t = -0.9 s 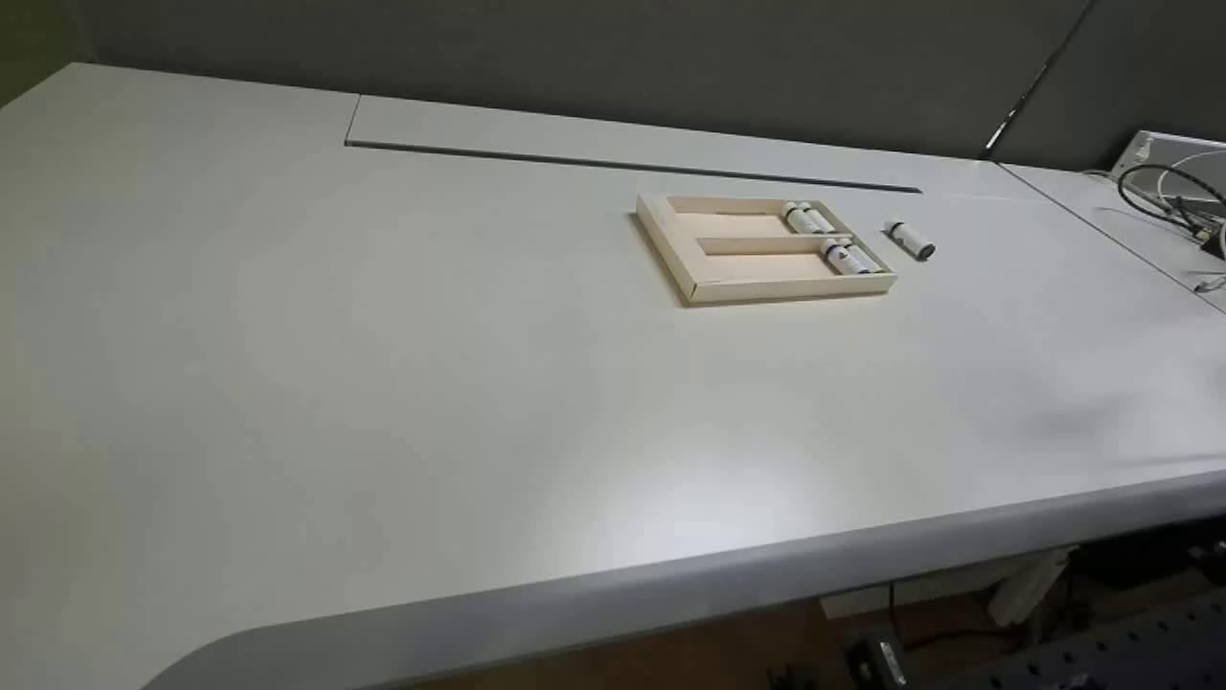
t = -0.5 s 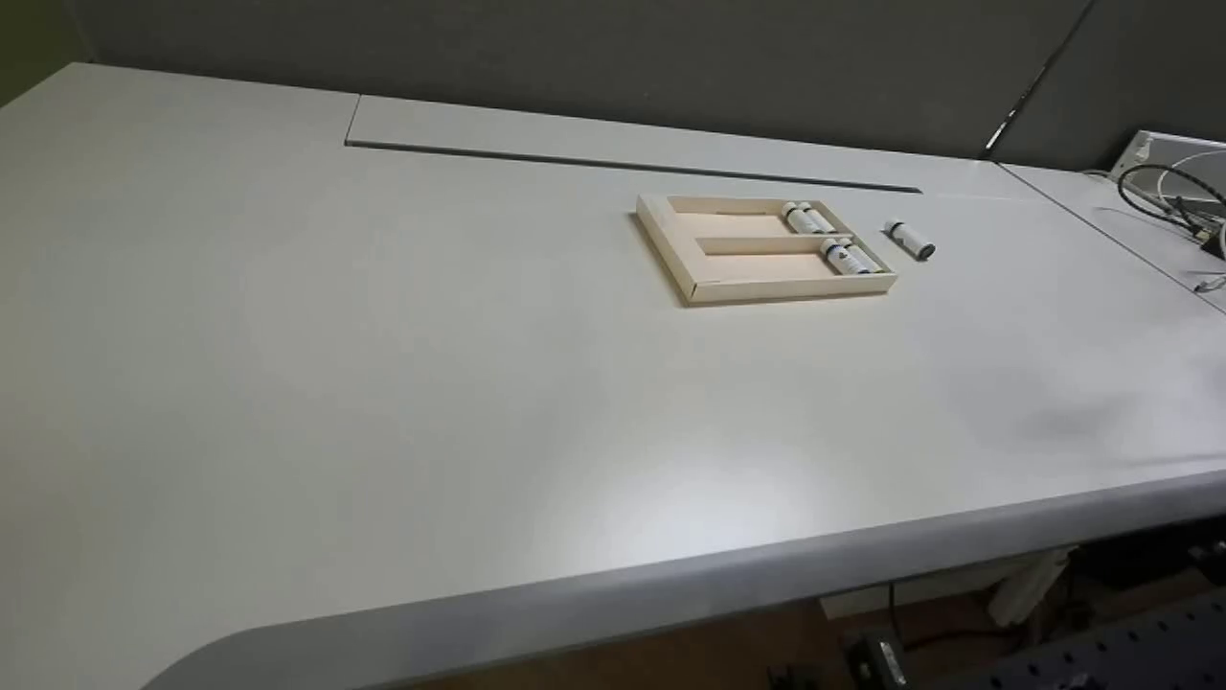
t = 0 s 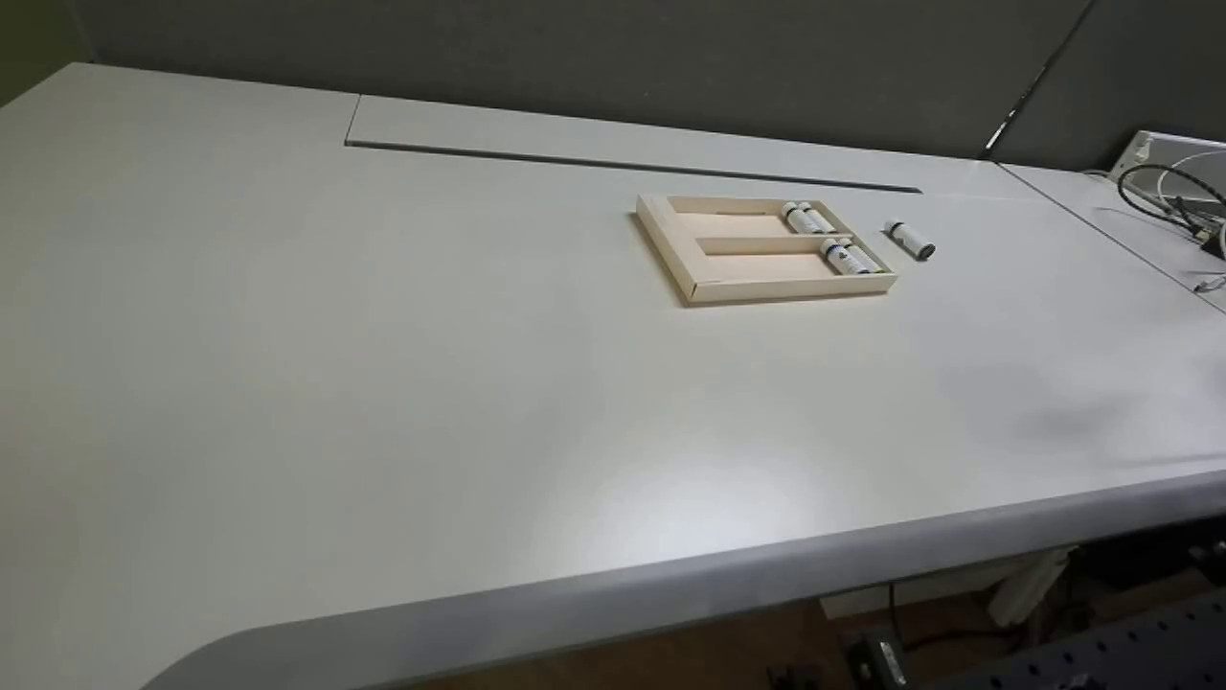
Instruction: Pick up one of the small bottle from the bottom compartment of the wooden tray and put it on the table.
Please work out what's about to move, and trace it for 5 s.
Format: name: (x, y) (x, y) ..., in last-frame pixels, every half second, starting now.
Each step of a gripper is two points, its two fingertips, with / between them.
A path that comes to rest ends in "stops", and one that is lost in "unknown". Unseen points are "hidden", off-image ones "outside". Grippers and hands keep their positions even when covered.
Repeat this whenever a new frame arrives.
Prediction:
gripper: outside outside outside outside (1063, 20)/(996, 4) (947, 194)/(888, 190) (877, 233)/(822, 234) (861, 234)/(807, 236) (857, 254)/(804, 256) stops

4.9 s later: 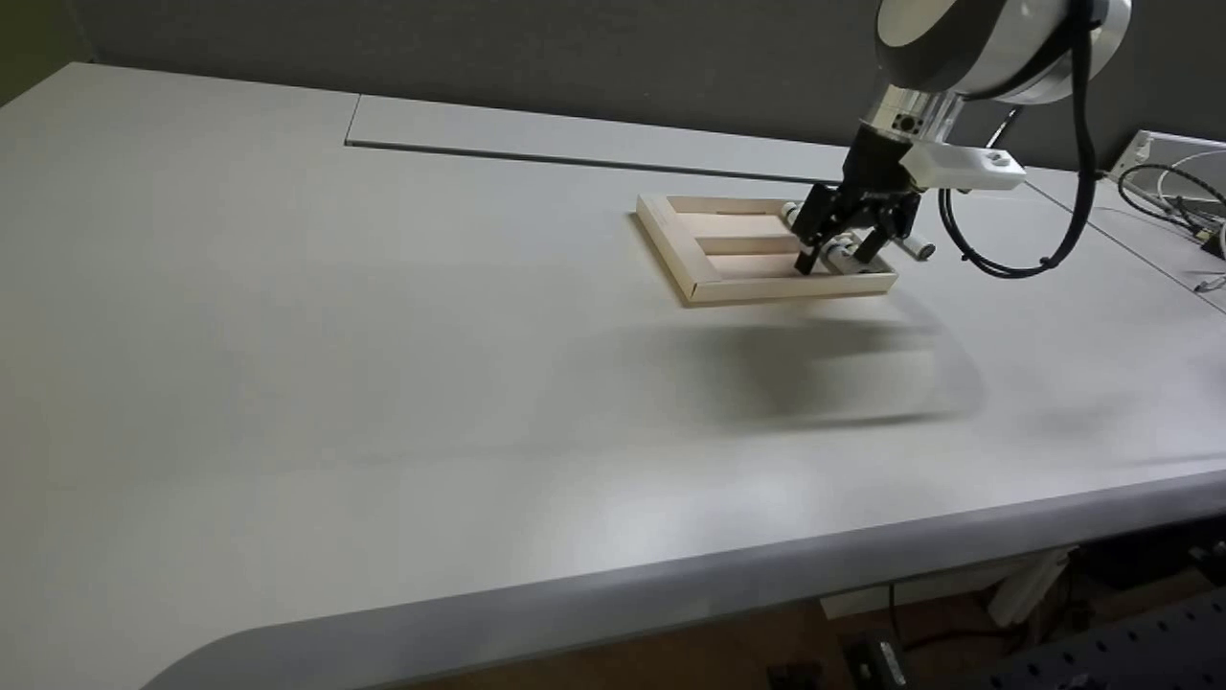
small white bottle with black cap: (841, 259) (839, 259) (832, 259) (829, 256) (877, 219) (924, 186) (958, 208) (992, 230) (987, 229) (966, 216) (950, 210)
gripper: (856, 267)/(804, 271) (858, 250)/(807, 251) (847, 262)/(816, 263) (838, 265)/(824, 266) (866, 203)/(851, 201) (935, 191)/(920, 190) (989, 224)/(974, 225) (1004, 236)/(989, 237) (1003, 236)/(987, 237) (977, 218)/(962, 219) (956, 213)/(942, 214)

